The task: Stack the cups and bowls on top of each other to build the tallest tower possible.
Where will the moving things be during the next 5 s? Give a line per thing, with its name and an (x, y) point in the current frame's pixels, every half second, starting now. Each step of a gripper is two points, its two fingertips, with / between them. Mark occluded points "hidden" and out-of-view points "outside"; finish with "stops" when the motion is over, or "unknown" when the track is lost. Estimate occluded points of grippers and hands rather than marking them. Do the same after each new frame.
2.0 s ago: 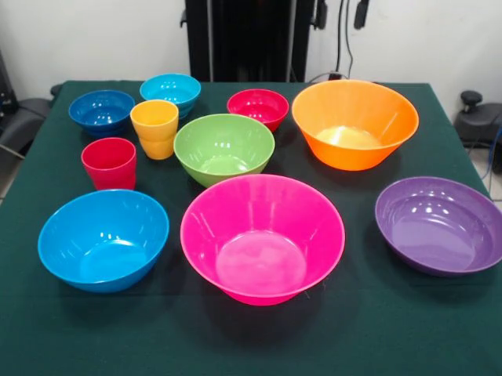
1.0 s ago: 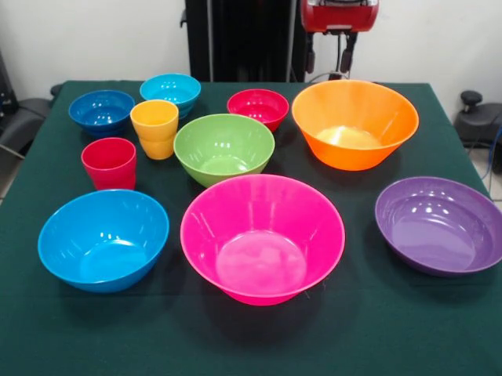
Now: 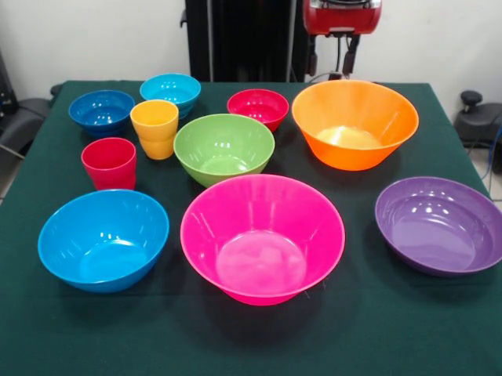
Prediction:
gripper: (345, 75)/(318, 75) (343, 86)/(316, 86) (343, 86)/(316, 86) (343, 107)/(313, 106) (346, 134)/(314, 134) (359, 169)/(326, 169) (351, 179)/(319, 179) (324, 192)/(290, 190) (317, 201)/(284, 200) (327, 201)/(294, 200) (343, 203)/(311, 203)

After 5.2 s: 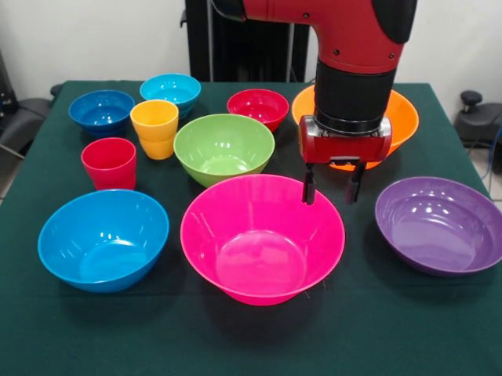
large pink bowl: (263, 239) (263, 239) (263, 239) (262, 235) (256, 229) (252, 209) (251, 167) (240, 143) (217, 139) (191, 139) (185, 145)
gripper: (346, 204)/(315, 204) (345, 207)/(315, 207) (342, 212)/(313, 212) (333, 213)/(316, 214) (326, 213)/(320, 213) (319, 182)/(319, 182) (325, 132)/(325, 132) (316, 106)/(316, 106) (284, 104)/(284, 104) (257, 107)/(257, 107) (255, 110)/(255, 110)

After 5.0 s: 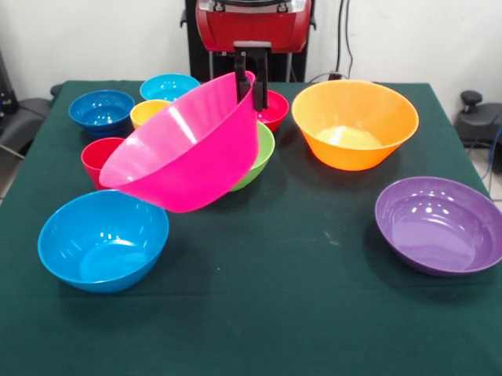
large pink bowl: (184, 144) (182, 149) (157, 147) (120, 151) (100, 184) (96, 214) stops
gripper: (255, 110)/(255, 110) (255, 113)/(255, 113) (218, 111)/(218, 111) (166, 117)/(166, 117) (164, 137)/(154, 137) (180, 152)/(143, 152) (195, 152)/(158, 155) (218, 130)/(180, 133) (285, 111)/(248, 116) (326, 123)/(289, 125) (319, 140)/(283, 140)

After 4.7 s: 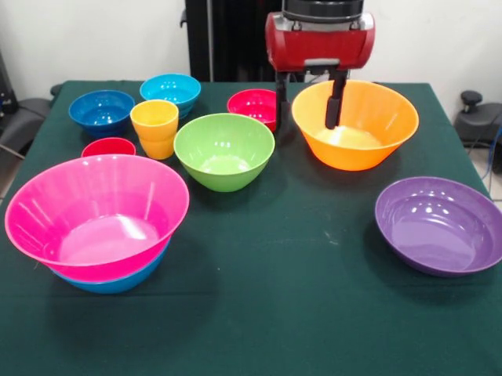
gripper: (328, 128)/(292, 129) (308, 147)/(274, 146) (299, 148)/(266, 147) (305, 145)/(272, 143) (314, 155)/(283, 153) (335, 162)/(305, 158) (343, 161)/(314, 156) (348, 160)/(318, 155) (366, 158)/(336, 153) (372, 168)/(344, 163) (367, 174)/(340, 170)

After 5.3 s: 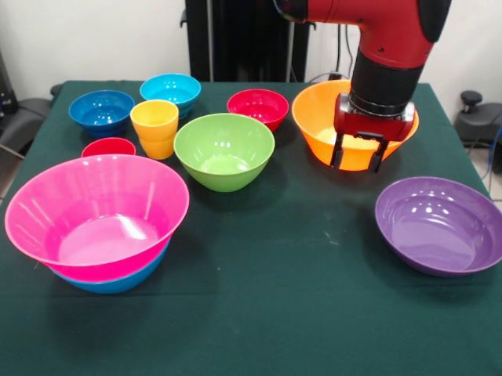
shallow purple bowl: (441, 226) (441, 226) (441, 226) (438, 223) (428, 220) (423, 221) (436, 205) (455, 186) (456, 196) (436, 189) (398, 170)
gripper: (368, 174)/(341, 170) (383, 168)/(353, 164) (401, 169)/(371, 165) (405, 184)/(376, 180) (411, 185)/(384, 181) (414, 185)/(386, 181) (404, 184)/(395, 183) (399, 184)/(399, 184) (397, 184)/(397, 184) (403, 166)/(403, 166) (402, 108)/(402, 108)

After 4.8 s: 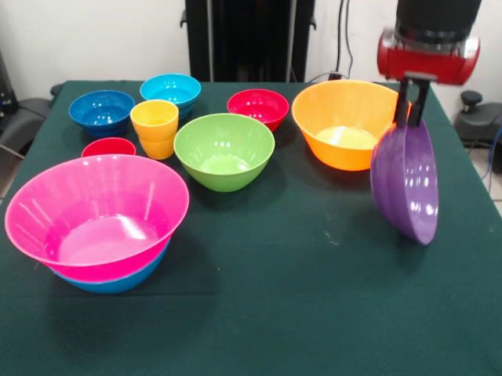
shallow purple bowl: (405, 180) (387, 154) (351, 146) (239, 225) (239, 230) stops
gripper: (408, 131)/(408, 131) (388, 89)/(388, 89) (354, 77)/(354, 77) (319, 59)/(319, 59) (298, 35)/(298, 35) (306, 44)/(303, 43) (325, 56)/(283, 49) (323, 90)/(284, 82) (314, 126)/(278, 119) (307, 149)/(274, 142) (318, 163)/(287, 158)

